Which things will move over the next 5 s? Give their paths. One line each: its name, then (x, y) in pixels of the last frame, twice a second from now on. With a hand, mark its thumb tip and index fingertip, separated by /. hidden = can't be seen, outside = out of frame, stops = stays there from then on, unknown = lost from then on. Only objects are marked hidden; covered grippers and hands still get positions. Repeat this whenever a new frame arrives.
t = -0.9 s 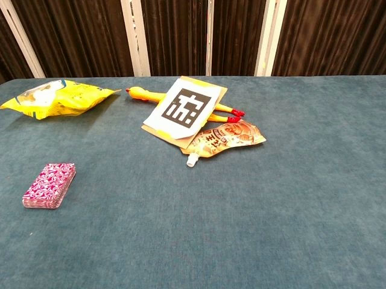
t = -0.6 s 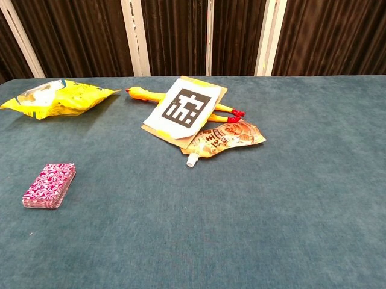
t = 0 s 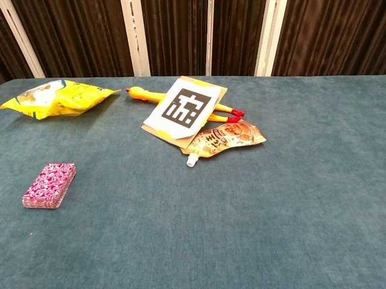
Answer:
pink patterned packet of playing cards: (49, 182) (49, 182) (49, 182) (49, 182) (54, 180) (73, 175) (102, 176) (112, 185) (112, 185) (116, 185) (129, 183)
pink patterned packet of playing cards: (50, 185) (50, 185) (50, 185) (50, 185) (55, 183) (74, 178) (102, 179) (112, 187) stops
five-fingered robot hand: outside (0, 184)/(11, 131) (22, 205)/(59, 154) (32, 207)/(64, 160) (41, 205)/(69, 161) (60, 198)/(86, 156) (88, 200)/(113, 157) (97, 208)/(122, 165) (96, 209)/(121, 165) (100, 207)/(124, 165) (113, 205)/(137, 162)

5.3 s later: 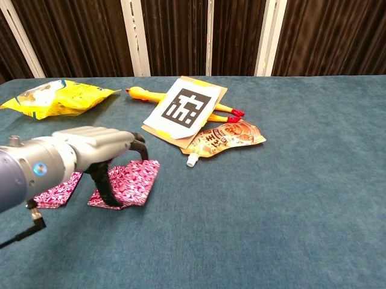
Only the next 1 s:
pink patterned packet of playing cards: (139, 182) (177, 196) (184, 194)
five-fingered robot hand: (121, 204)/(145, 160) (159, 217)/(185, 173) (152, 209)/(183, 148)

